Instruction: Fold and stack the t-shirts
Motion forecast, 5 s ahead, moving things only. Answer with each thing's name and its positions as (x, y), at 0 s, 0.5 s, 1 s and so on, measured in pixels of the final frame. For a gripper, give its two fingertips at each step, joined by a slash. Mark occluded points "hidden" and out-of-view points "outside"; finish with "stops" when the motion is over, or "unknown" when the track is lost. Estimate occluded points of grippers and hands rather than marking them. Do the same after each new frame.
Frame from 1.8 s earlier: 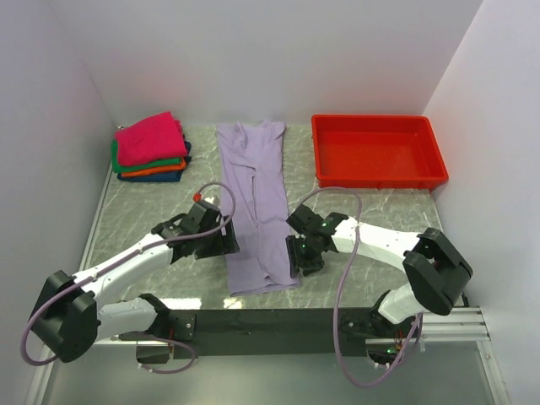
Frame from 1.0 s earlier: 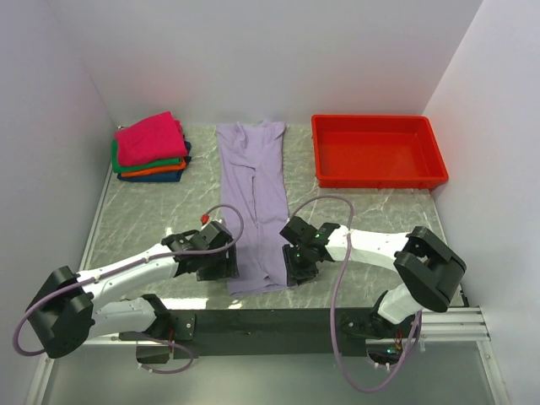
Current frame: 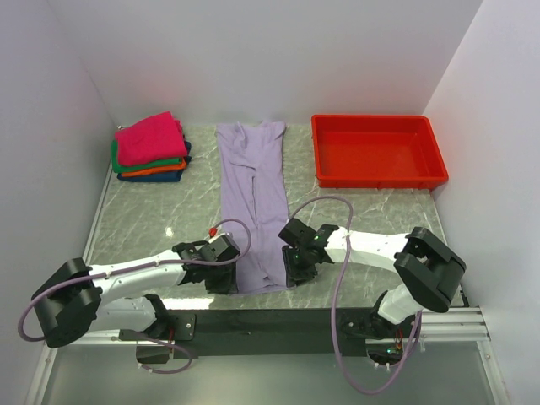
lavender t-shirt: (256, 208) (256, 208) (256, 210) (256, 199) (256, 186) (255, 182) (254, 179) stops
robot's left gripper: (227, 293)/(237, 292) (231, 293)/(231, 293) (234, 293)/(234, 293) (236, 262)/(236, 262) (241, 205)/(241, 205) (229, 190)/(229, 190) (223, 186)/(223, 186) (222, 179)/(222, 179) (222, 179)/(224, 177) (220, 176)/(241, 168) (260, 198)/(282, 196)
robot's right gripper: (287, 284)/(294, 283) (291, 284)/(291, 284) (292, 282)/(292, 282) (285, 245)/(285, 245) (285, 208)/(285, 208) (287, 187)/(287, 187) (279, 181)/(279, 181) (278, 183)/(278, 183) (279, 180)/(279, 180) (276, 174)/(293, 176) (289, 189)/(305, 191)

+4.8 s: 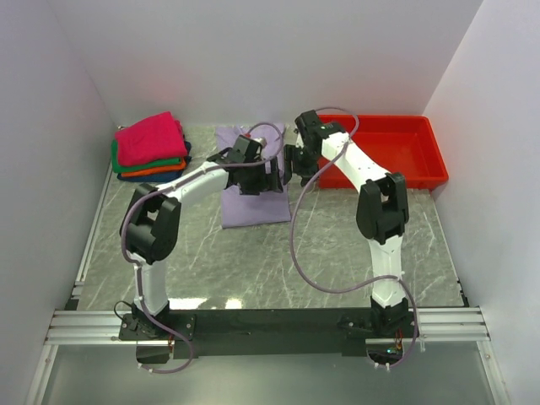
lavender t-shirt: (254, 177) (256, 186) (255, 206) (254, 216) stops
robot's left gripper: (259, 193)/(281, 190) (263, 214)/(284, 214) (256, 250)/(277, 254) (239, 235)/(263, 239) (217, 240)/(243, 240) (209, 238)/(235, 237) (207, 239)/(233, 236) (206, 256)/(230, 251) (206, 263)/(227, 257) (206, 264)/(227, 258) (210, 265)/(226, 261)
robot's right gripper: (285, 184)/(301, 185) (294, 194)/(310, 195) (284, 208)/(301, 207) (248, 240)/(265, 237) (237, 240)/(253, 237) (246, 219)/(262, 217) (249, 188)/(265, 188) (276, 232)/(294, 231) (272, 264)/(289, 263) (273, 273)/(287, 273) (279, 276)/(279, 276)

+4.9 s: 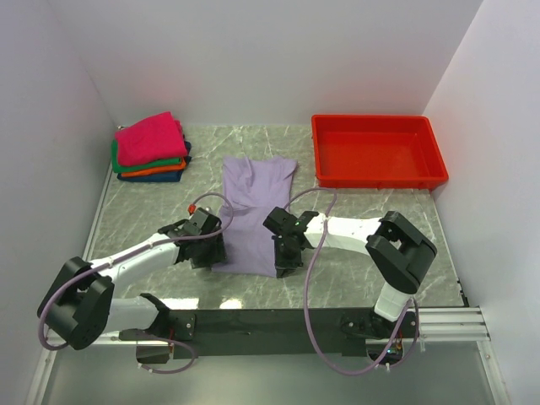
lavender t-shirt: (254, 216) (254, 216) (254, 216) (254, 216) (258, 226) (262, 241) (266, 256) (270, 252) (271, 247) (268, 243) (268, 237)
robot's left gripper: (210, 265)/(226, 261) (209, 267)/(224, 264) (207, 270)/(218, 267) (219, 266)/(219, 266) (224, 270)/(224, 270) (225, 284)/(225, 284) (229, 281)/(229, 281) (242, 254)/(242, 254) (244, 229)/(244, 229) (241, 218)/(241, 218) (241, 209)/(241, 209)
robot's right gripper: (279, 276)/(279, 276) (279, 276)/(279, 276) (279, 275)/(279, 275) (280, 274)/(280, 274) (293, 274)/(293, 274) (306, 292)/(306, 292) (308, 297)/(308, 297) (306, 254)/(306, 254) (303, 236)/(303, 236) (299, 227)/(299, 227) (298, 219)/(298, 219)

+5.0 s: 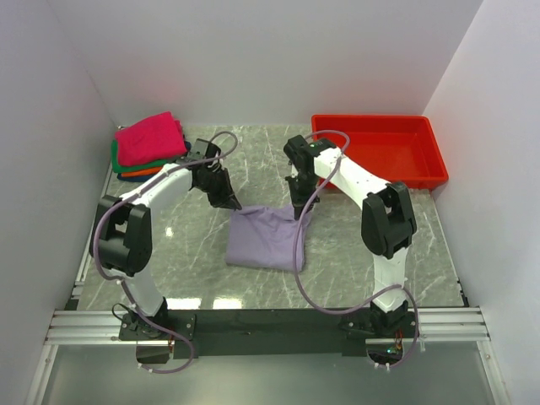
robot's left gripper: (240, 208)/(240, 208) (241, 205)/(242, 205) (226, 186)/(247, 178) (252, 228)/(270, 226) (250, 249)/(267, 249) (254, 243)/(273, 243) (225, 228)/(246, 220) (220, 242)/(240, 231) (231, 237)/(247, 228) (250, 236)/(265, 231) (262, 238)/(275, 236)
robot's right gripper: (298, 218)/(298, 218) (298, 216)/(298, 216) (294, 200)/(306, 200) (270, 221)/(282, 221) (283, 210)/(294, 211) (288, 205)/(299, 206) (277, 231)/(289, 231) (281, 253)/(293, 253) stops

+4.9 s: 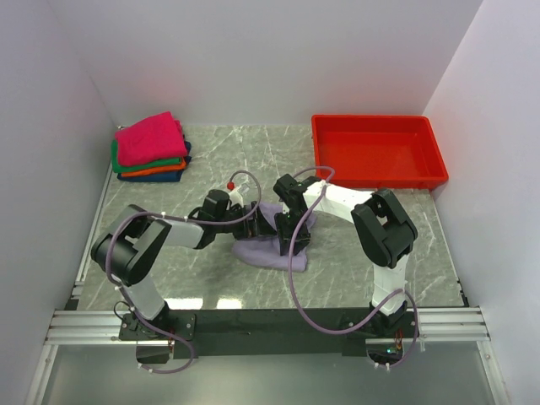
lavender t-shirt: (273, 235) (266, 228) (257, 208) (231, 166) (190, 136) (155, 114) (151, 134) (149, 140) stops
robot's left gripper: (261, 238)/(276, 234) (269, 237)/(270, 237) (243, 206)/(244, 206) (229, 159)/(230, 159) (191, 131)/(192, 131) (147, 109)/(147, 109) (146, 140)/(147, 139) (136, 151)/(146, 142) (113, 156)/(133, 138) (136, 176)/(161, 161) (148, 200)/(175, 188)
robot's right gripper: (282, 254)/(293, 254) (283, 255)/(295, 255) (285, 244)/(297, 243) (285, 241)/(296, 239) (285, 245)/(297, 243) (285, 245)/(296, 244) (281, 245)/(292, 244) (281, 246)/(293, 245) (283, 243)/(295, 241) (292, 223)/(304, 223) (303, 215)/(315, 217)

